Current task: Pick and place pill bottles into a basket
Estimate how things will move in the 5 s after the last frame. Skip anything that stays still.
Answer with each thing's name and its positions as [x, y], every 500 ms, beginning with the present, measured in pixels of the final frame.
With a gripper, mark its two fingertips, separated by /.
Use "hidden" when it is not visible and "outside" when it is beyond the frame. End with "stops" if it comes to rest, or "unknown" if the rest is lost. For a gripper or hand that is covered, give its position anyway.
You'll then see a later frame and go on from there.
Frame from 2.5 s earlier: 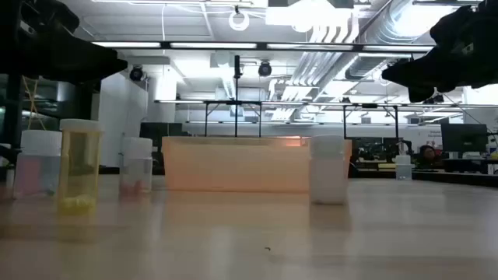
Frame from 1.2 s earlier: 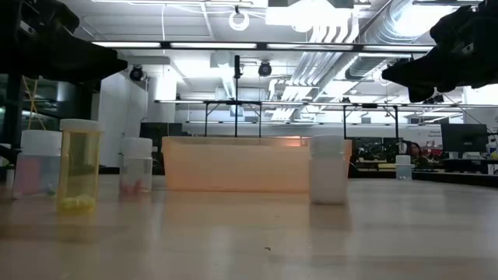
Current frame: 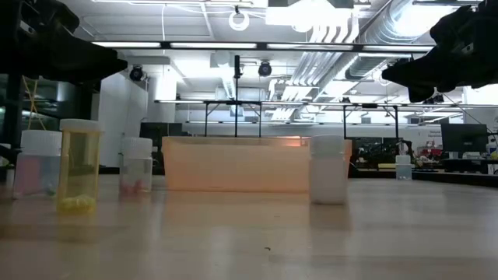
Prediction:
robot's right gripper: [383, 75]/[382, 76] [383, 76]/[382, 76] [383, 76]/[382, 76] [383, 76]/[382, 76] [383, 76]/[382, 76] [383, 76]/[382, 76] [373, 59]/[374, 60] [354, 61]/[363, 64] [361, 95]/[374, 97] [376, 128]/[389, 127] [369, 128]/[383, 128]

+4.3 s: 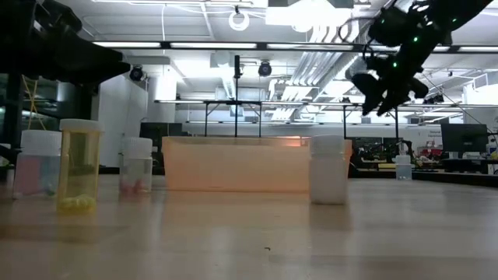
robot's right gripper: [363, 116]/[376, 116] [372, 127]/[387, 127] [346, 118]/[358, 121] [361, 123]/[373, 120] [391, 143]/[403, 138] [391, 145]/[405, 140] [392, 152]/[411, 144] [392, 154]/[411, 145] [393, 164]/[411, 154] stops

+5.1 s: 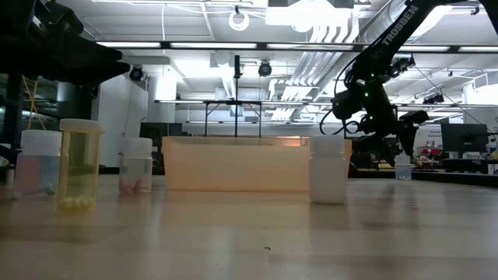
small clear pill bottle: [403, 167] [402, 167] [401, 167] [402, 167] [394, 160] [370, 142] [331, 124] [292, 105] [273, 109] hidden hidden
robot's right gripper: [396, 166]/[411, 157] [397, 165]/[408, 159] [395, 165]/[405, 160] [396, 165]/[405, 161] [394, 155]/[404, 151] [371, 133]/[380, 133] [327, 103]/[334, 109] [288, 84]/[294, 92] [270, 102]/[275, 104] [289, 136]/[293, 135] [291, 153]/[296, 151]

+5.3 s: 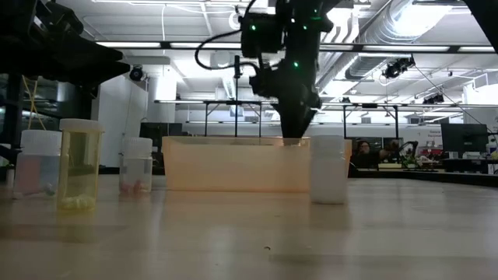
robot's right gripper: [287, 147]/[294, 145] [293, 123]/[302, 122] [307, 145]/[321, 144] [317, 158]/[331, 155] [315, 159]/[328, 157] [322, 158]/[329, 157] [321, 140]/[327, 139] [282, 96]/[288, 98] [286, 100]/[291, 102] [305, 153]/[309, 154] [281, 125]/[289, 129]

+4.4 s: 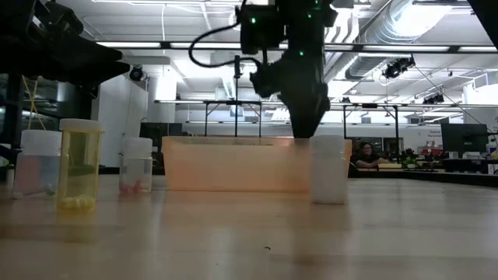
white pill bottle: [328, 170] [328, 170] [328, 170] [328, 170] [328, 170] [319, 158] [280, 114] [257, 123] hidden hidden hidden
robot's right gripper: [300, 147]/[304, 148] [292, 137]/[300, 141] [273, 78]/[265, 85] [320, 101]/[299, 108] [330, 149]/[311, 151] [329, 151]/[316, 152] [272, 74]/[264, 81] [259, 118]/[257, 121] [265, 147]/[262, 149] [259, 134]/[258, 138] [272, 46]/[270, 53]

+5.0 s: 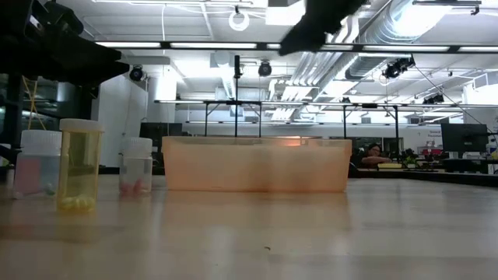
robot's left gripper: [128, 69]/[119, 55] [128, 69]/[119, 55] [128, 69]/[118, 54] [132, 64]/[125, 51] [139, 21]/outside [154, 9]/outside [71, 87]/[48, 75] [74, 97]/[47, 87] [87, 97]/[64, 88] [60, 136]/[25, 134] [49, 158]/[13, 159]
robot's right gripper: [278, 46]/[276, 53] [364, 35]/[359, 43] [384, 47]/[379, 53] [381, 61]/[377, 66] [380, 71]/[377, 75] [380, 73]/[377, 76] [381, 78]/[378, 81] [380, 81]/[377, 83] stops

